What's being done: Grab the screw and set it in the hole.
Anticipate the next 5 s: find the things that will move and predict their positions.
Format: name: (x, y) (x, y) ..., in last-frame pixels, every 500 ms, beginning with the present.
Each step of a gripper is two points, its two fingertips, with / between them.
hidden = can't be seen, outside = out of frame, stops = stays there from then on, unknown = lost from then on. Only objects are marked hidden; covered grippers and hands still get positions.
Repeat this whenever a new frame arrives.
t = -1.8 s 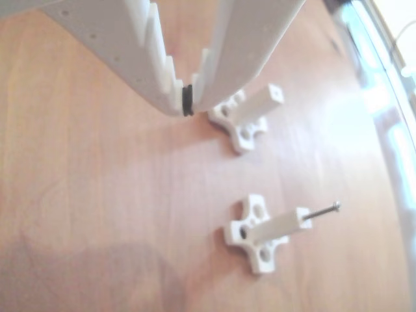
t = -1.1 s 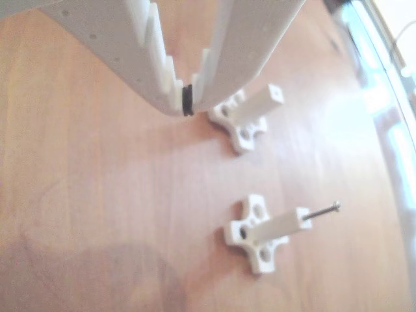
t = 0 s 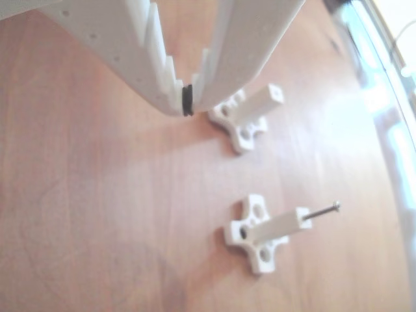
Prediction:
silver screw: (322, 212) (311, 218) (300, 224) (284, 226) (254, 211) (224, 196) (216, 179) (214, 156) (215, 145) (216, 138) (211, 132)
white gripper: (185, 112)/(191, 111) (185, 112)/(191, 111) (185, 112)/(191, 112) (185, 113)/(194, 112) (186, 114)/(209, 114) (186, 115)/(224, 116) (186, 115)/(230, 116) (186, 115)/(231, 116) (186, 114)/(238, 116) (186, 114)/(242, 116) (186, 114)/(242, 116)

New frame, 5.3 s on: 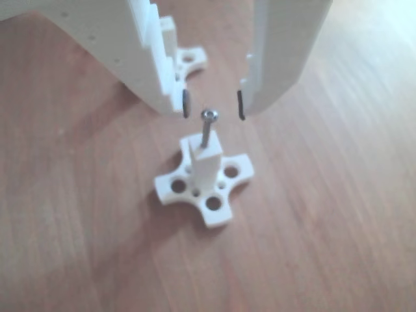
silver screw: (207, 128) (209, 123) (203, 118) (206, 110) (207, 107) (201, 108) (197, 109) (195, 109) stops
white gripper: (186, 114)/(242, 116) (186, 113)/(242, 115) (186, 114)/(242, 116) (186, 113)/(242, 115) (186, 113)/(242, 115) (186, 113)/(236, 115) (186, 114)/(223, 115) (186, 114)/(208, 115) (186, 114)/(198, 114) stops

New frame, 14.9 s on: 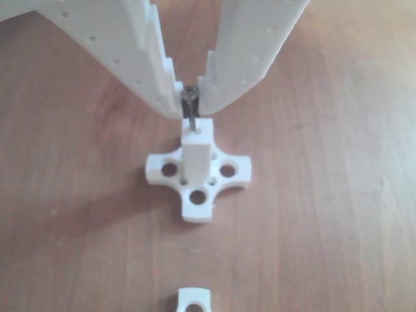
silver screw: (192, 109) (191, 108) (191, 108) (193, 106) (195, 104) (196, 88) (227, 95) (220, 121) (231, 138) (300, 126) (329, 111)
white gripper: (185, 114)/(198, 114) (185, 115)/(197, 114) (185, 115)/(197, 114) (186, 115)/(201, 114) (186, 115)/(204, 114) (186, 113)/(231, 115) (186, 114)/(326, 110) (186, 114)/(296, 109) (186, 113)/(206, 113) (185, 112)/(191, 111) (185, 112)/(191, 111)

